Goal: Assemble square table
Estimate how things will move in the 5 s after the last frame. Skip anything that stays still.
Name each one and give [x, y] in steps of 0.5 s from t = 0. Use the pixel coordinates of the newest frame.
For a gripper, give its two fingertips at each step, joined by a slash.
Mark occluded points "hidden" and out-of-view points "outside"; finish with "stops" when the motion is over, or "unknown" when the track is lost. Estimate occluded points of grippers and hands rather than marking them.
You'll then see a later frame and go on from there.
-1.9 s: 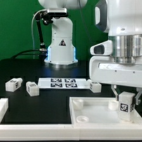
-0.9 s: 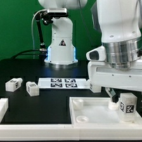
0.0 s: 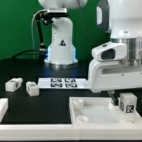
gripper: [117, 105]/outside [123, 104]/[135, 104] [124, 104]/[133, 107] [127, 104]/[133, 108] [129, 103]/[136, 110] [122, 103]/outside [117, 106]/outside [123, 106]/[139, 107] [122, 105]/[133, 108] [126, 104]/[131, 108] [123, 103]/[135, 110]

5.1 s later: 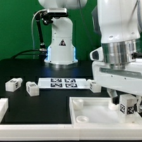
gripper: [120, 104]/[136, 110] [115, 106]/[139, 109] [119, 106]/outside [123, 105]/[135, 105] [125, 104]/[134, 108] [128, 104]/[134, 109] [132, 104]/[132, 109] [132, 103]/[131, 111] [138, 84]/[140, 91] [140, 82]/[141, 90] [133, 73]/[141, 78]

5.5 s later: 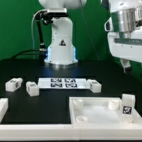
gripper: [130, 74]/outside [119, 75]/[139, 76] [115, 76]/[137, 76] [109, 79]/[129, 78] [99, 85]/[114, 81] [94, 81]/[110, 78] [94, 81]/[110, 78] [93, 84]/[109, 82] [89, 86]/[105, 85] [89, 86]/[102, 85] [92, 86]/[99, 85]

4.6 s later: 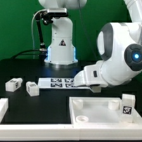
white table leg with tags: [94, 86] [95, 86] [94, 81] [92, 72] [92, 65] [89, 62] [97, 70] [95, 76] [91, 80] [88, 86] [87, 92]
gripper: [89, 86]/[102, 85] [92, 86]/[99, 85] [91, 80]/[99, 80] [87, 69]/[95, 68] [87, 66]/[96, 64] [84, 59]/[94, 58] [89, 67]/[100, 65] [93, 74]/[104, 73] [84, 78]/[96, 77] [82, 81]/[94, 81] [77, 91]/[88, 91]

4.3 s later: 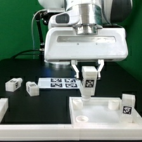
white table leg with tags: [89, 83] [88, 90] [87, 96] [86, 103] [84, 105] [81, 105] [79, 105] [80, 105] [81, 105] [84, 104] [81, 105]
gripper: [82, 80]/[94, 79] [80, 83]/[92, 83] [78, 94]/[89, 94] [79, 100]/[91, 100] [77, 102]/[89, 102] [71, 102]/[94, 103] [70, 102]/[95, 103] [69, 101]/[94, 100] [75, 102]/[100, 98] [77, 102]/[96, 100] [75, 103]/[86, 104]

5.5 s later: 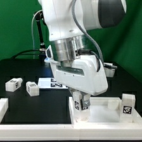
white table leg with tags: [82, 106] [84, 106] [84, 106] [85, 106] [84, 106] [83, 106] stops
gripper: [78, 103]/[85, 106] [83, 103]/[86, 107] [79, 102]/[98, 106] [74, 103]/[100, 104] [78, 104]/[93, 104] [81, 103]/[88, 106] [82, 103]/[86, 107] [75, 102]/[96, 106] [66, 107]/[93, 105] [74, 106]/[86, 106] [77, 104]/[84, 107]

